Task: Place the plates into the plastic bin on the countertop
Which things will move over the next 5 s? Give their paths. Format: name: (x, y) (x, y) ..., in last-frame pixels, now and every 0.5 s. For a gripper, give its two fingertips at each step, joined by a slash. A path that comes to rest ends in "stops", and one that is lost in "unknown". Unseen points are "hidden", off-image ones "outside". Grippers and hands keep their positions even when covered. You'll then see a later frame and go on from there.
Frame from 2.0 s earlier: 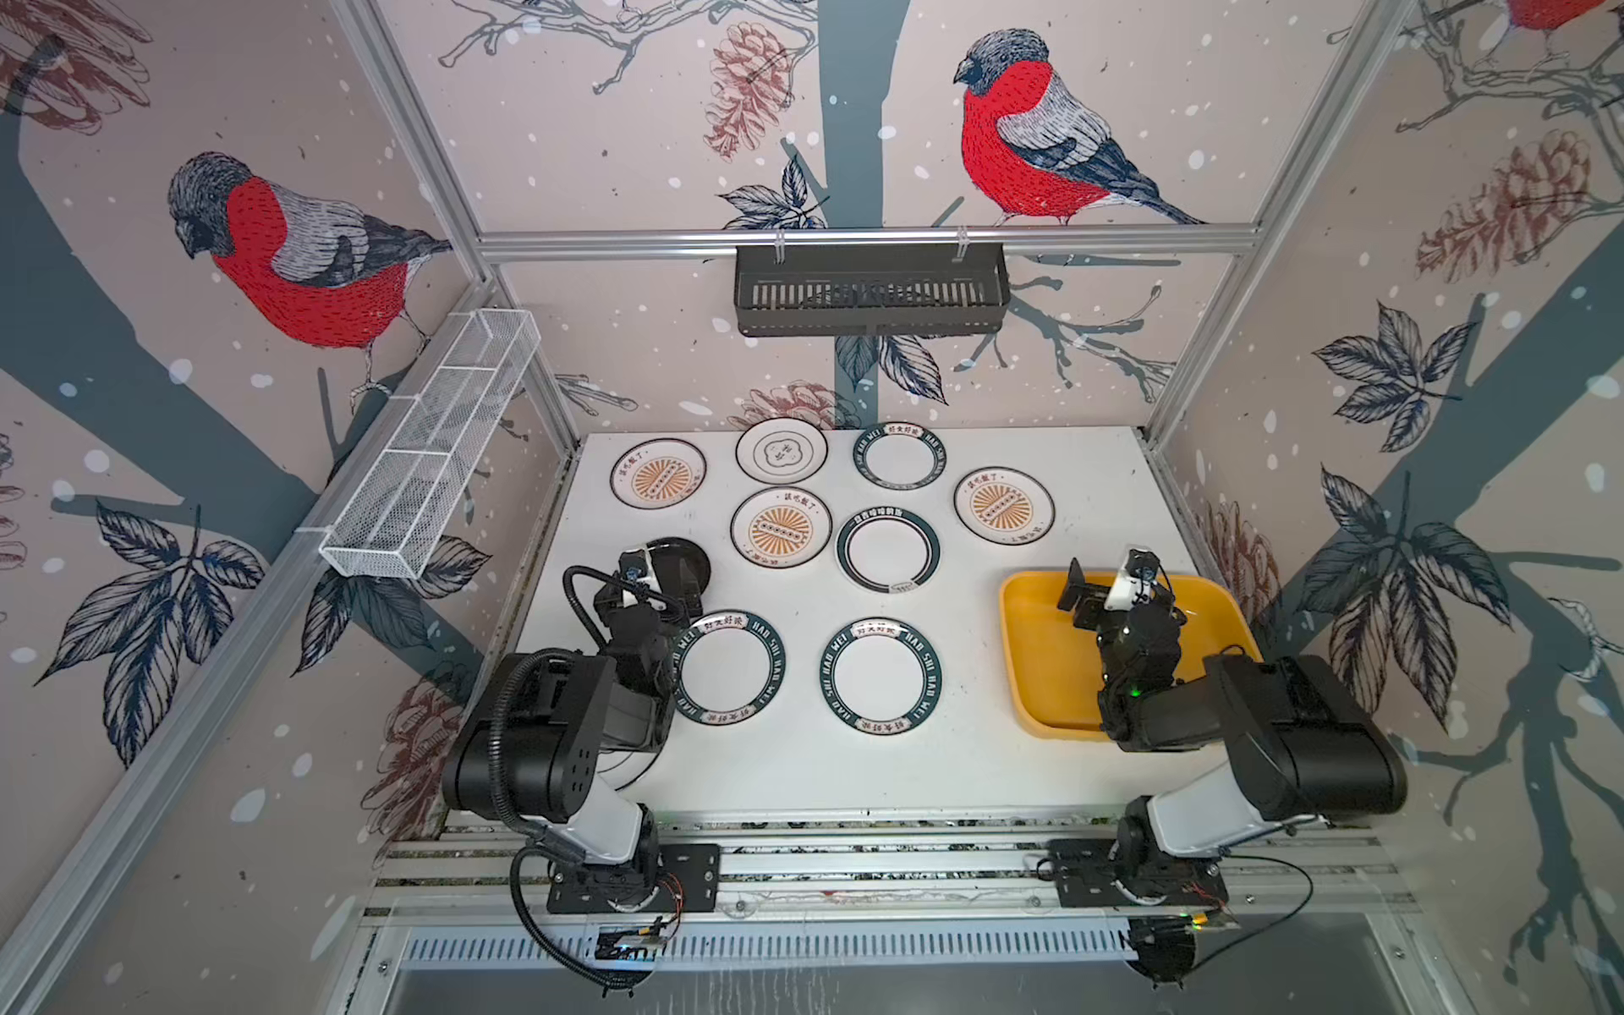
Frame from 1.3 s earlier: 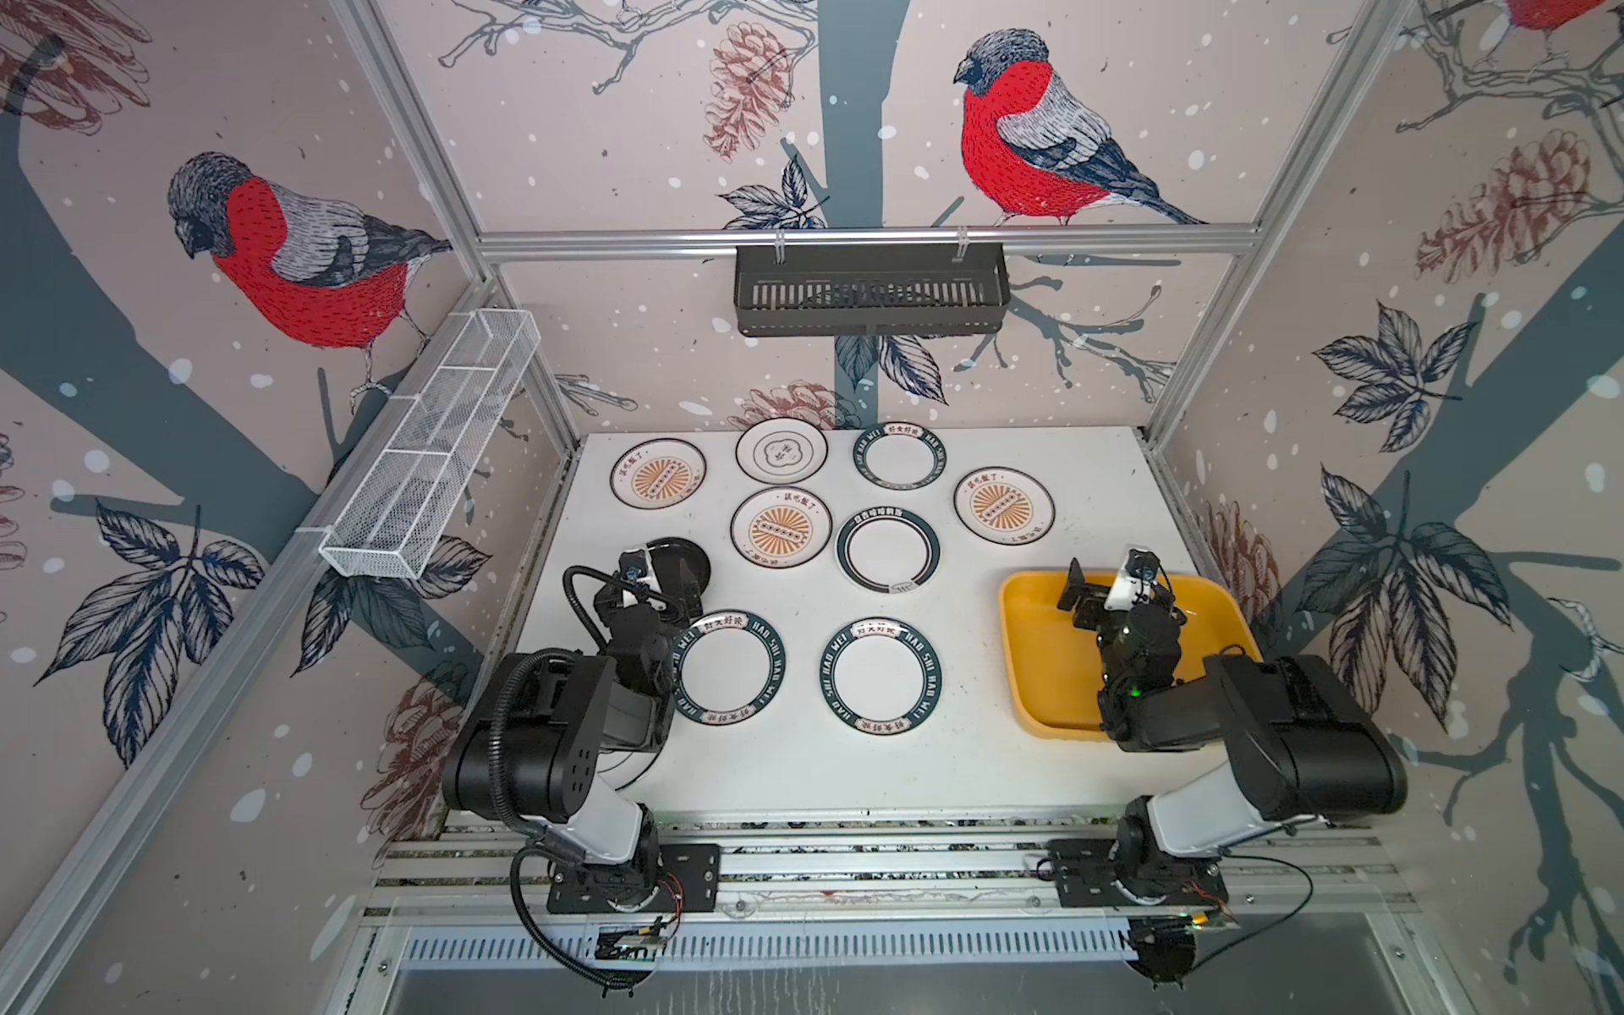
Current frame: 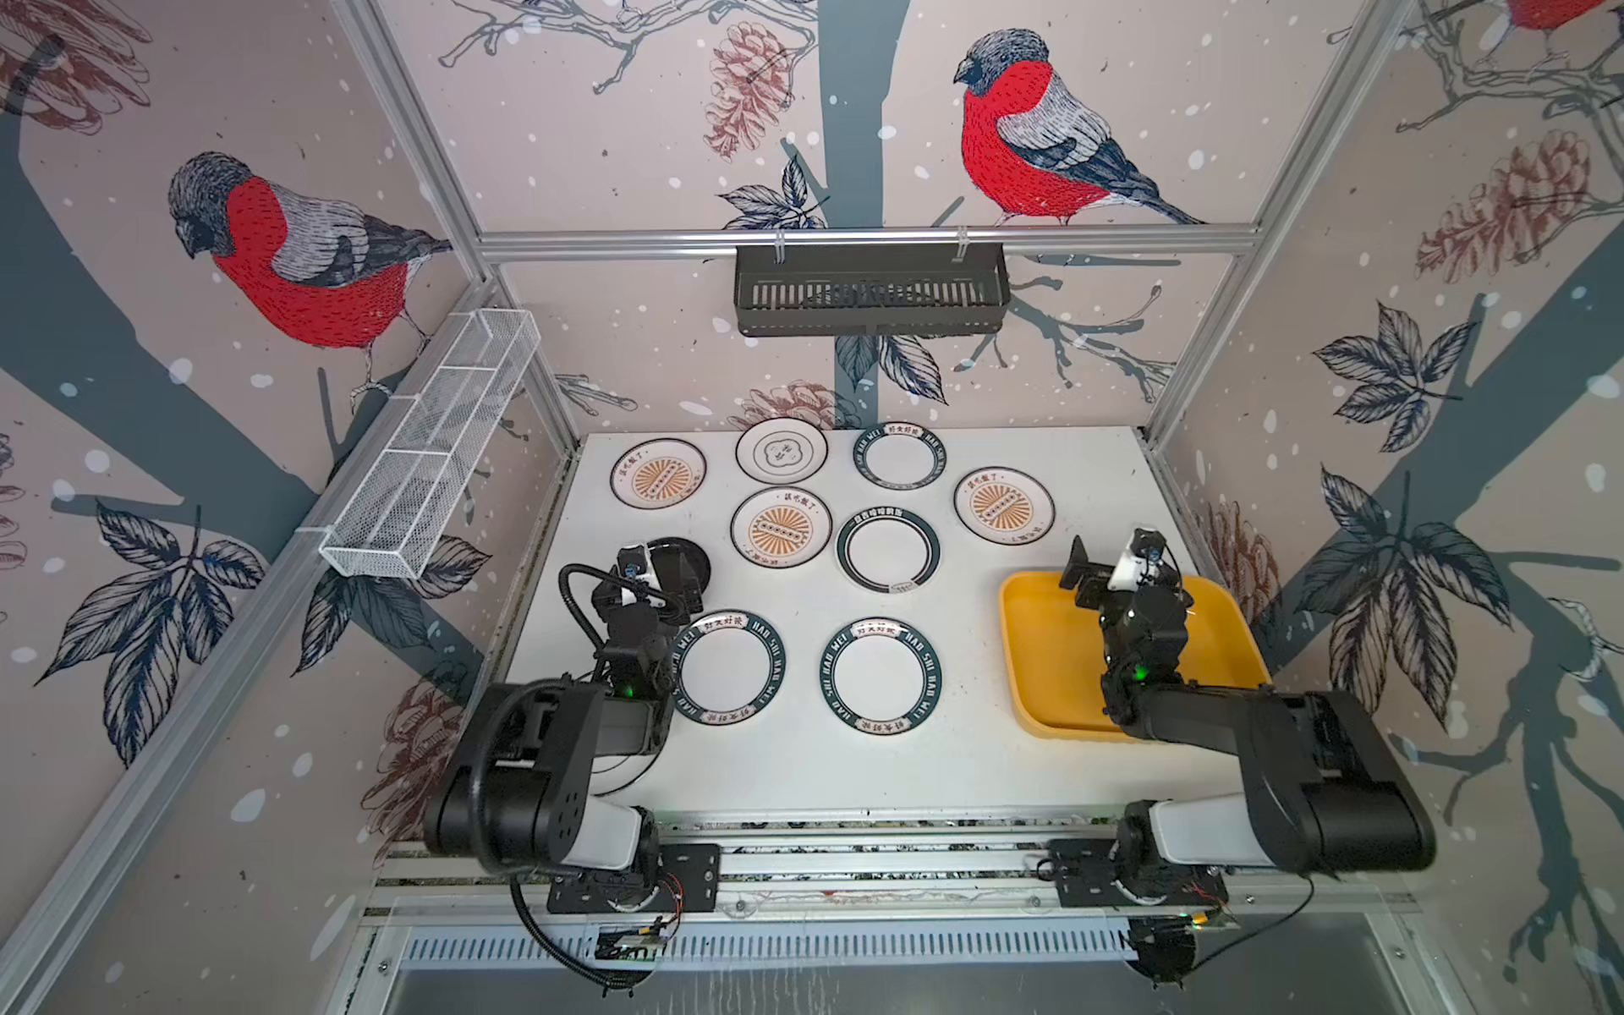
white plate with green lettered rim: (881, 675) (881, 675) (881, 675) (881, 675) (881, 675) (881, 675) (881, 675) (884, 672) (895, 651) (931, 611) (994, 603)
robot's left gripper: (617, 568)/(680, 558) (694, 517)/(745, 508) (794, 580)/(829, 568) (819, 596)/(861, 591) (816, 654)/(857, 651) (816, 672)/(846, 666) (820, 678)/(840, 673) (833, 672)/(836, 671) (840, 643)/(842, 643) (880, 603)/(882, 603) (939, 589)/(941, 588)
robot's right gripper: (1080, 539)/(1143, 550) (977, 511)/(1025, 516) (903, 549)/(939, 561) (933, 527)/(981, 540) (949, 487)/(1003, 504) (956, 492)/(1011, 510) (963, 494)/(1018, 514) (995, 502)/(1048, 529) (1007, 545)/(1057, 577) (1040, 524)/(1089, 559) (1079, 533)/(1128, 569)

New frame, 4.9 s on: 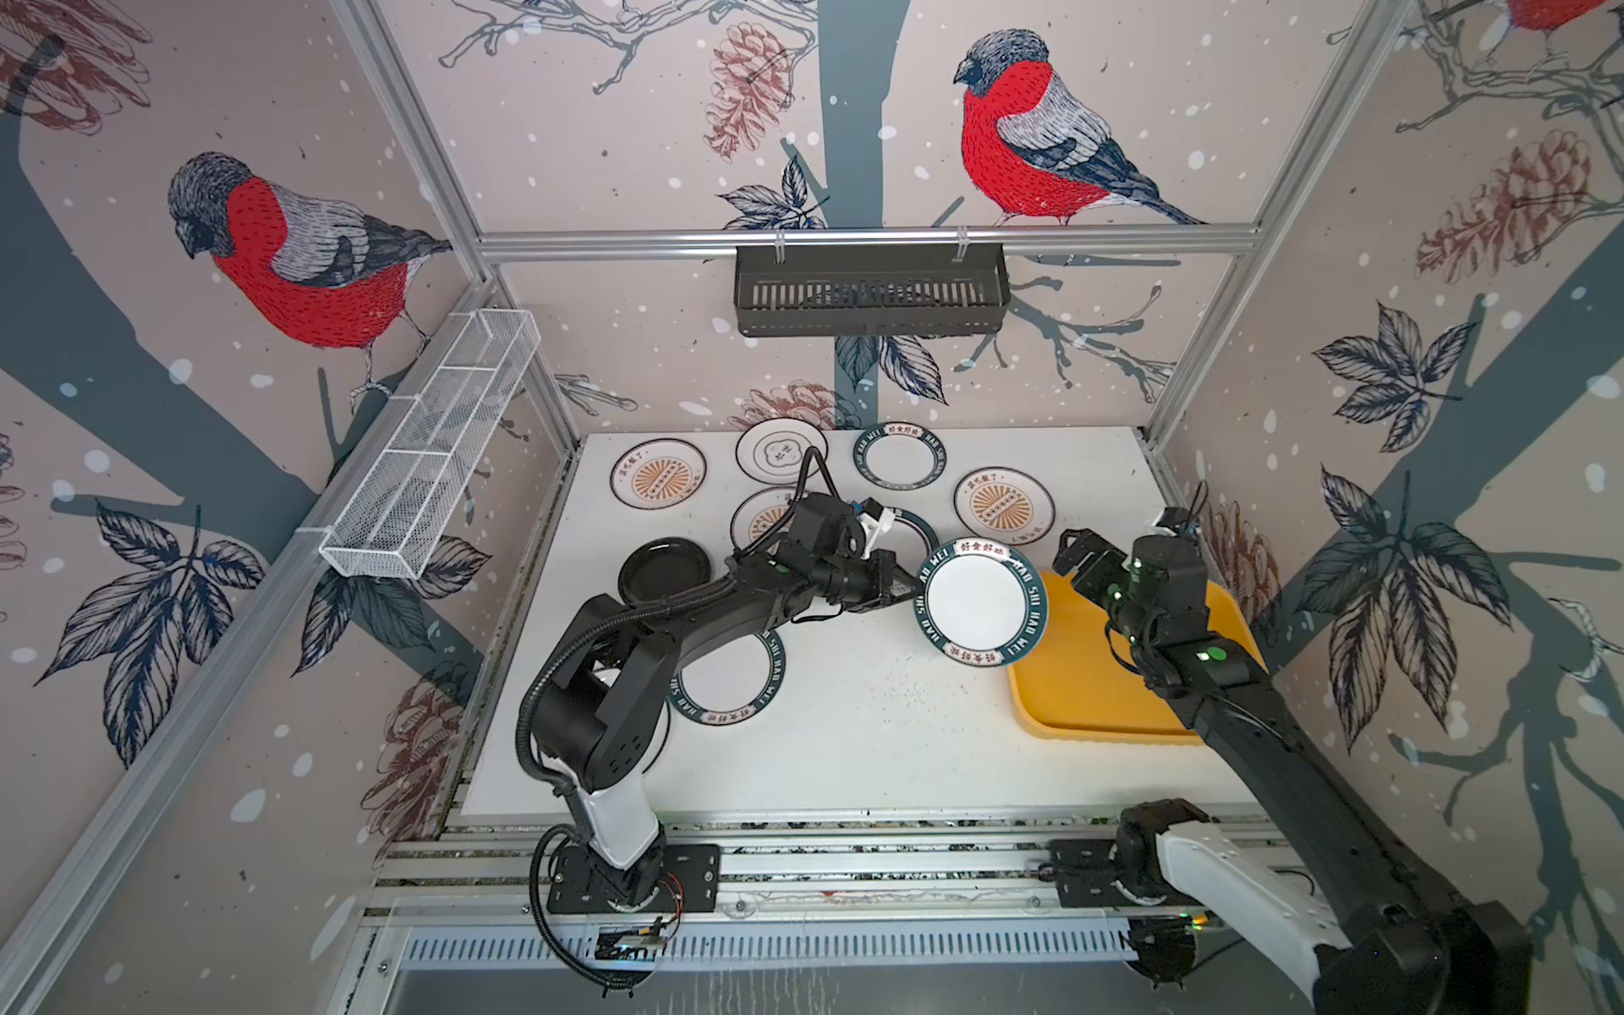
white plate with green lettered rim: (979, 601) (1035, 609) (1084, 624) (1103, 637) (1108, 641) (1107, 646) (1090, 648) (1072, 649) stops
yellow plastic bin: (1137, 655) (1137, 655) (1137, 655) (1137, 655) (1141, 655) (1136, 655) (1117, 654) (1098, 652) stops
robot's left gripper: (922, 590)/(924, 590) (978, 597)/(980, 597) (1025, 613)/(1027, 612) (1052, 631)/(1055, 630) (1053, 632)/(1056, 631) (1051, 636)/(1068, 630) (1038, 634)/(1069, 627) (1013, 638)/(1046, 631) (1003, 615)/(1045, 615) (933, 552)/(986, 561) (874, 516)/(923, 526)
robot's right gripper: (1065, 530)/(1114, 566) (1086, 533)/(1135, 571) (1104, 534)/(1155, 573) (1130, 521)/(1182, 561) (1129, 524)/(1180, 564) (1132, 524)/(1182, 564) (1131, 525)/(1182, 565) (1133, 525)/(1183, 566) (1133, 521)/(1183, 562) (1101, 499)/(1151, 534) (1063, 482)/(1109, 515)

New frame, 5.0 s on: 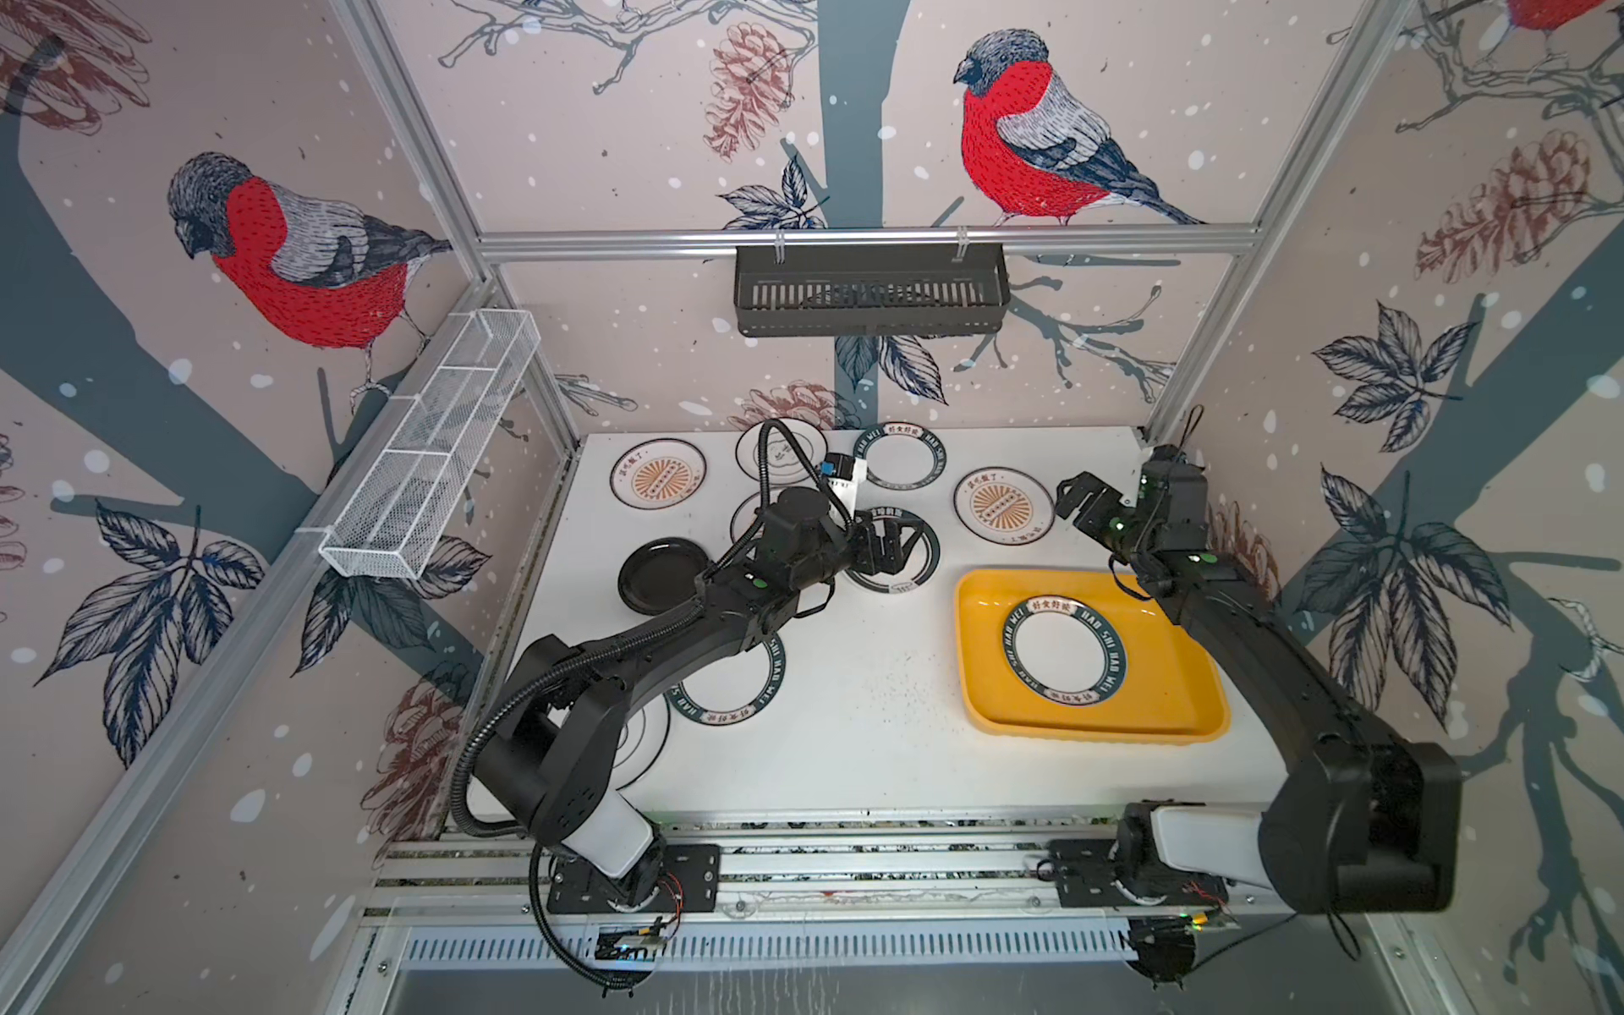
orange sunburst plate: (1005, 505) (1005, 505) (1005, 505) (1005, 505) (992, 497) (1004, 499) (1011, 500) (1014, 496) (1017, 491) (1024, 496) (1038, 532)
robot's left gripper: (874, 516)/(923, 525) (876, 499)/(917, 505) (879, 493)/(918, 495) (880, 495)/(919, 493) (877, 505)/(915, 502) (876, 514)/(913, 514) (877, 518)/(913, 519) (874, 512)/(913, 517) (845, 507)/(893, 518) (839, 518)/(886, 536) (841, 529)/(887, 546)
robot's right gripper: (1063, 482)/(1109, 515) (1050, 472)/(1089, 502) (1045, 491)/(1069, 512) (1044, 509)/(1055, 518) (1042, 501)/(1043, 502) (1052, 501)/(1054, 502) (1057, 500)/(1059, 501) (1062, 496)/(1063, 497) (1064, 494)/(1065, 495) (1076, 489)/(1077, 490) (1090, 531)/(1091, 532)

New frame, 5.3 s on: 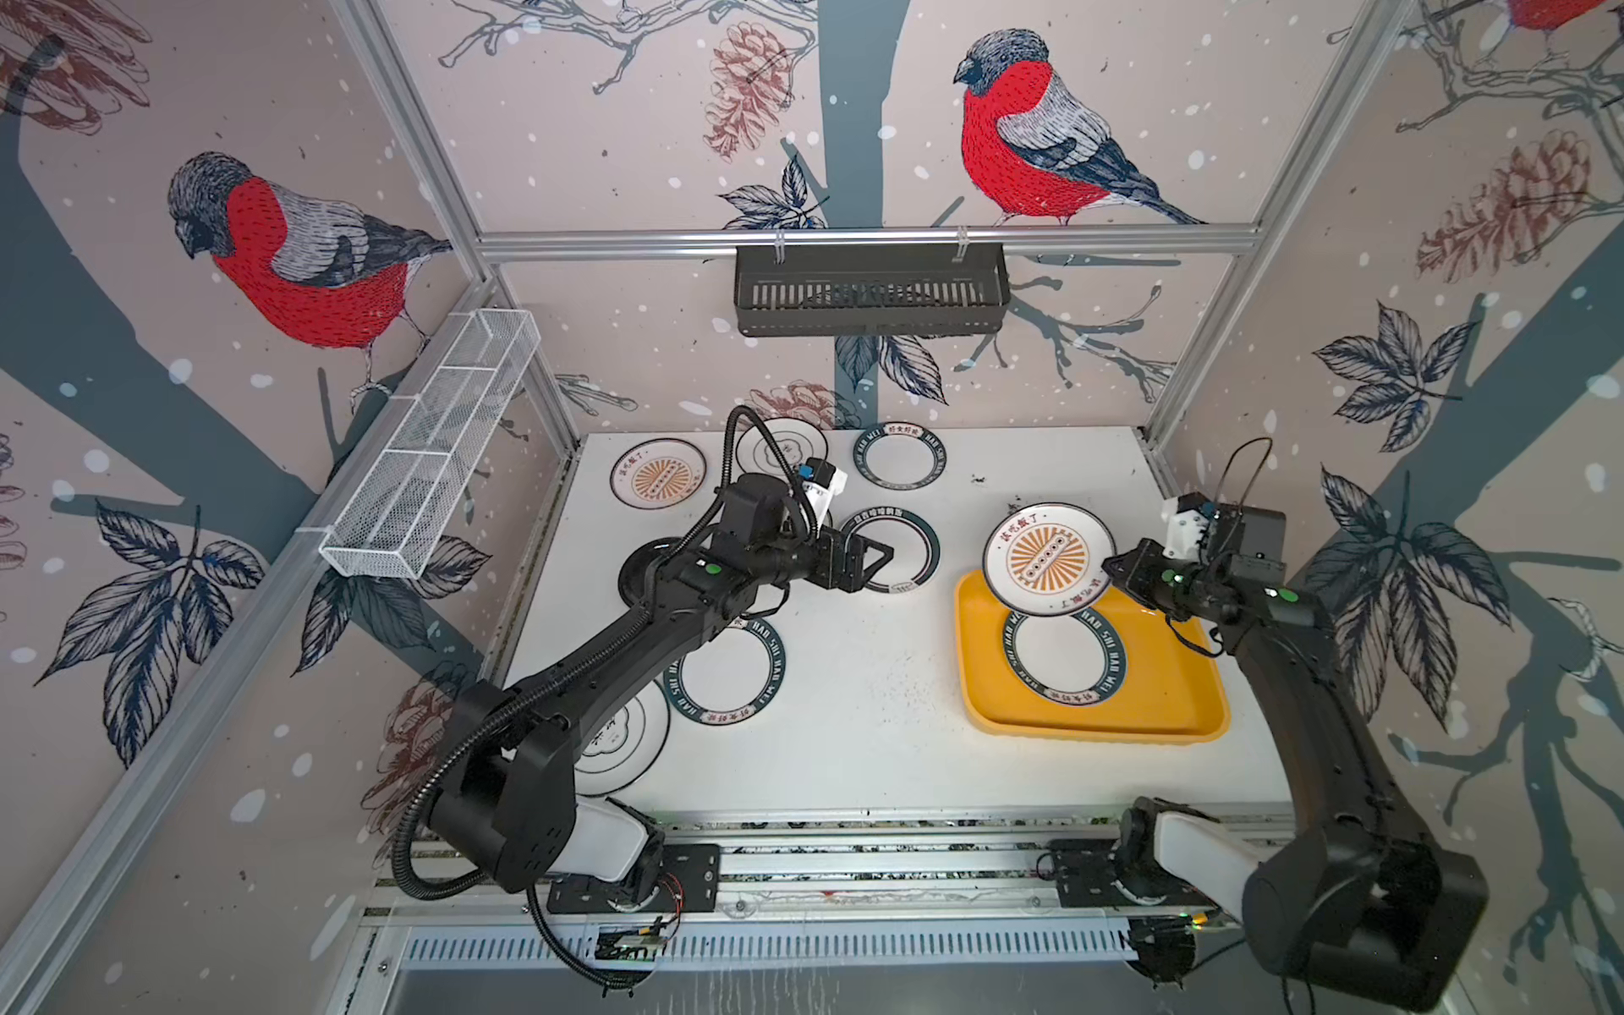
orange sunburst plate: (1048, 558) (1071, 606) (1071, 615) (1071, 624) (1071, 629) (1071, 638) stops
robot's left gripper: (846, 537)/(890, 552) (850, 543)/(893, 557) (853, 547)/(895, 559) (854, 544)/(897, 557) (855, 548)/(897, 561) (853, 542)/(896, 556) (853, 541)/(896, 555) (853, 541)/(896, 556) (839, 532)/(887, 546) (801, 517)/(857, 524) (730, 508)/(787, 499)
robot's right gripper: (1104, 560)/(1105, 561) (1126, 607)/(1127, 608) (1127, 626)/(1128, 627) (1125, 631)/(1126, 632) (1127, 634)/(1128, 635) (1119, 634)/(1131, 647) (1117, 642)/(1132, 659) (1121, 630)/(1144, 658) (1143, 561)/(1183, 599) (1058, 487)/(1107, 516) (933, 452)/(981, 467)

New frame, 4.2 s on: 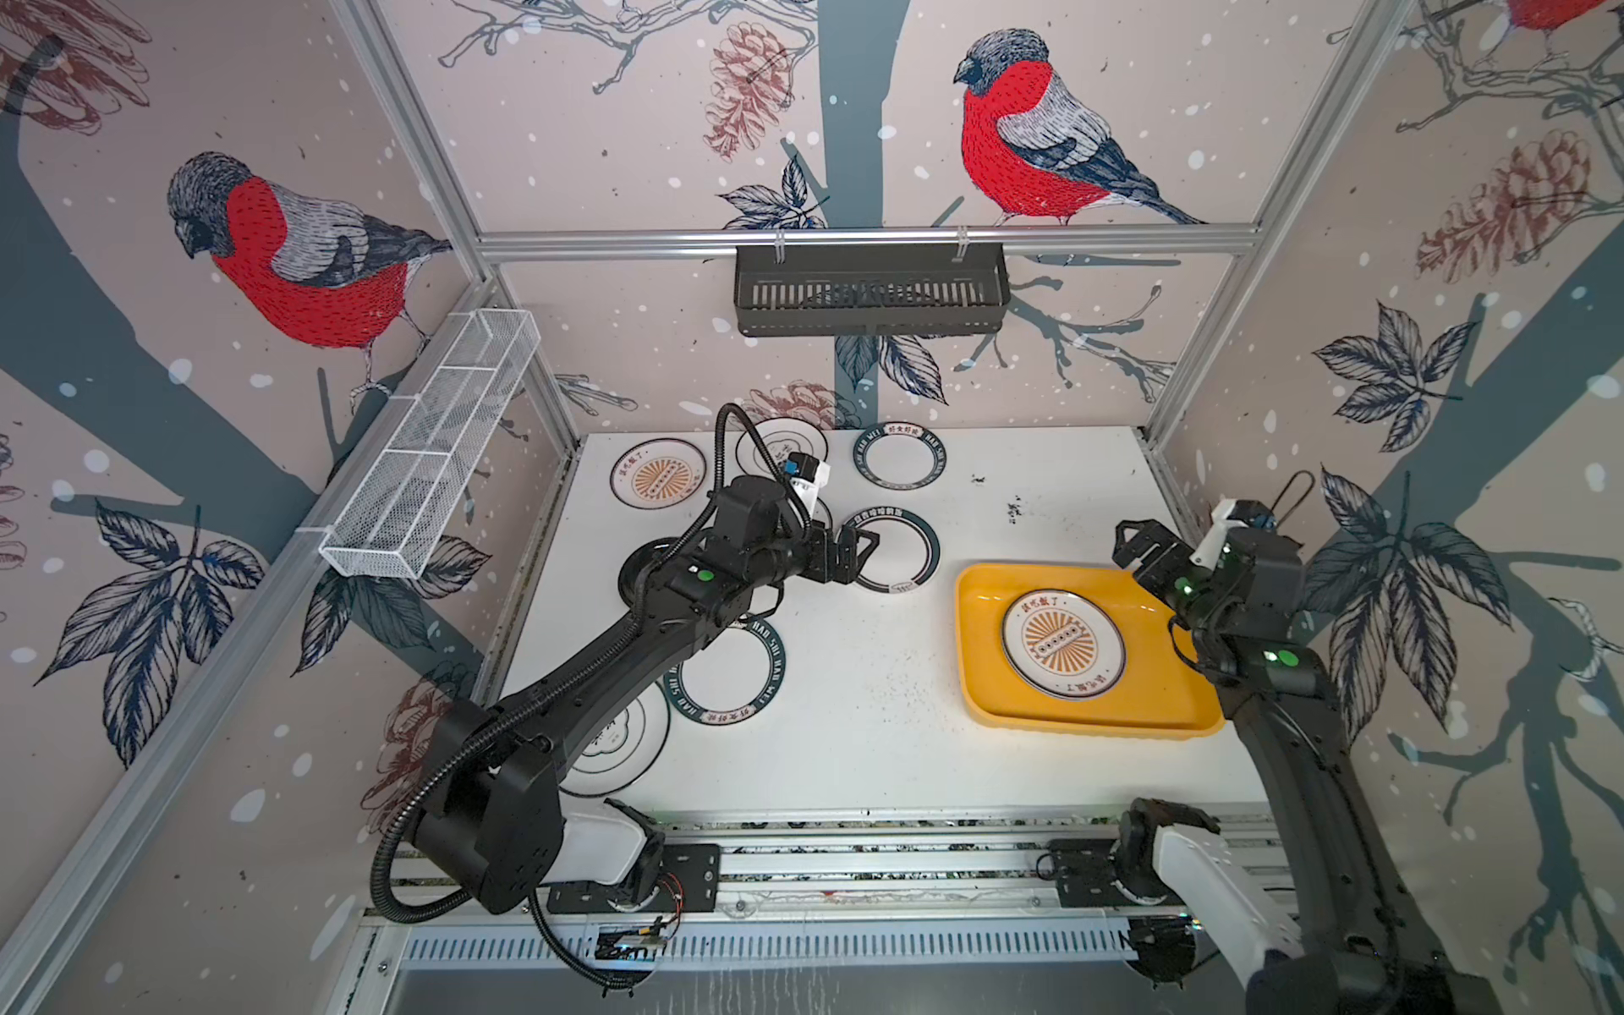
white plate with green and red rim: (888, 548) (888, 548) (888, 548) (888, 548) (888, 548) (888, 548) (888, 546) (888, 541) (890, 530) (898, 515) (923, 515)
robot's left gripper: (826, 527)/(877, 539) (770, 508)/(827, 509) (732, 506)/(787, 497) (747, 502)/(799, 496) (749, 502)/(800, 497) (749, 503)/(801, 497) (750, 504)/(801, 498) (751, 507)/(801, 501) (752, 509)/(802, 502) (765, 512)/(812, 507) (836, 535)/(876, 543)
robot's right gripper: (1122, 525)/(1170, 563) (1005, 478)/(1053, 502) (918, 460)/(961, 472) (923, 489)/(953, 499) (925, 510)/(947, 518) (925, 524)/(940, 528) (923, 531)/(927, 532) (924, 529)/(926, 530) (933, 513)/(934, 514) (939, 499)/(940, 499) (972, 504)/(973, 505)

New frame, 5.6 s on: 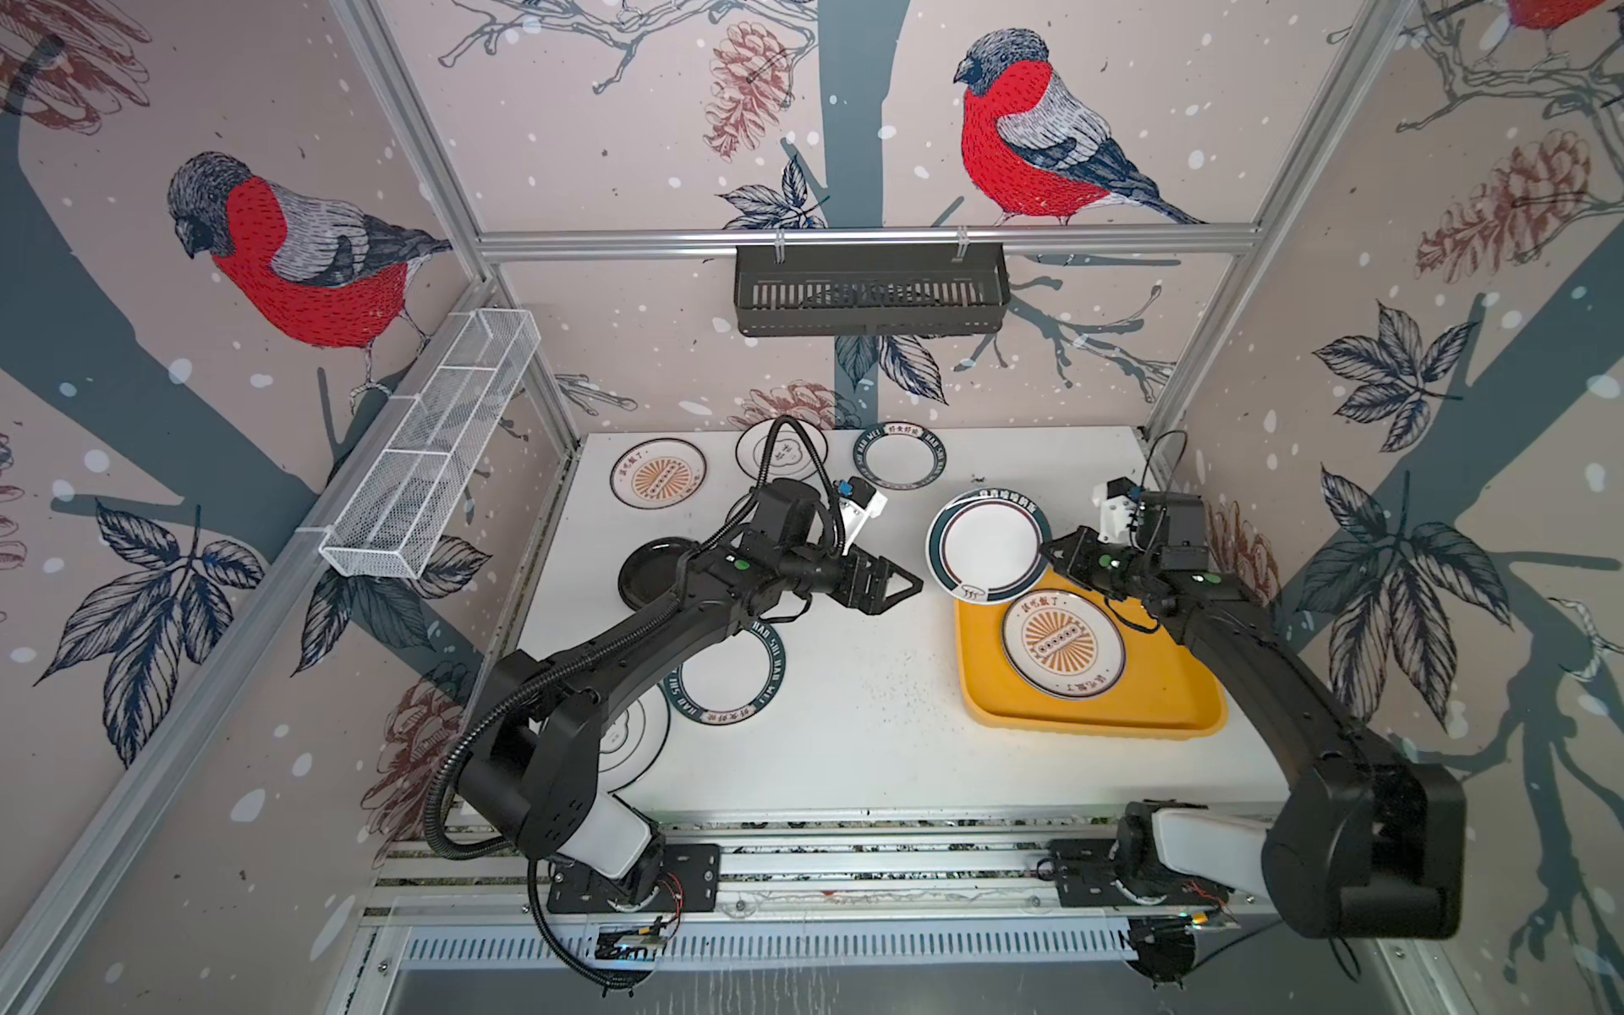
white plate with green and red rim: (987, 546) (1046, 589) (1060, 603) (1063, 611) (1061, 619) stops
robot's left gripper: (882, 566)/(920, 585) (904, 586)/(943, 615) (906, 589)/(946, 620) (904, 590)/(945, 621) (903, 590)/(944, 621) (901, 588)/(943, 619) (900, 587)/(942, 618) (866, 558)/(917, 584) (742, 511)/(799, 503) (662, 503)/(709, 476) (647, 496)/(686, 467)
robot's right gripper: (1041, 544)/(1042, 545) (1099, 595)/(1100, 596) (1119, 621)/(1121, 622) (1119, 631)/(1120, 632) (1121, 643)/(1123, 645) (1111, 643)/(1123, 658) (1094, 611)/(1126, 642) (1057, 532)/(1104, 562) (897, 535)/(944, 548) (787, 589)/(823, 592) (761, 633)/(787, 635)

